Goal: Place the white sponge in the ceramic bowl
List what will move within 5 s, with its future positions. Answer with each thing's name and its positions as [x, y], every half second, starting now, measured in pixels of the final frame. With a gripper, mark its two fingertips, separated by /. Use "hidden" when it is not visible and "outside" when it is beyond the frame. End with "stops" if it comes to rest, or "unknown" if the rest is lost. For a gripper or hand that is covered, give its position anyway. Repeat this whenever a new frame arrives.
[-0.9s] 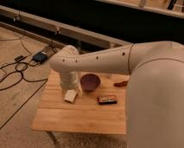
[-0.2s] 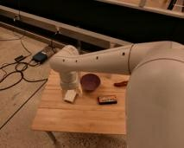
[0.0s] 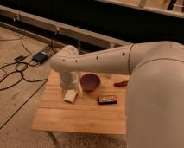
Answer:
white sponge: [70, 96] [70, 96] [70, 96] [70, 96] [70, 96] [70, 96] [70, 96] [69, 96] [65, 94] [65, 85] [72, 81]
robot's right gripper: [64, 97]/[82, 95] [64, 97]/[82, 95] [64, 97]/[82, 95] [64, 97]/[82, 94] [60, 96]/[75, 93] [62, 95]/[77, 94] [64, 93]/[78, 94] [66, 94]/[78, 95] [66, 93]/[68, 94] [65, 85]/[66, 85] [75, 77]/[76, 77]

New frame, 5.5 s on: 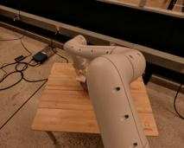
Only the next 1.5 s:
white sponge: [81, 77] [87, 78] [89, 81] [89, 83]
robot's right gripper: [82, 76]/[83, 76] [87, 77]/[92, 77] [84, 79]/[98, 80] [83, 81]/[99, 82]

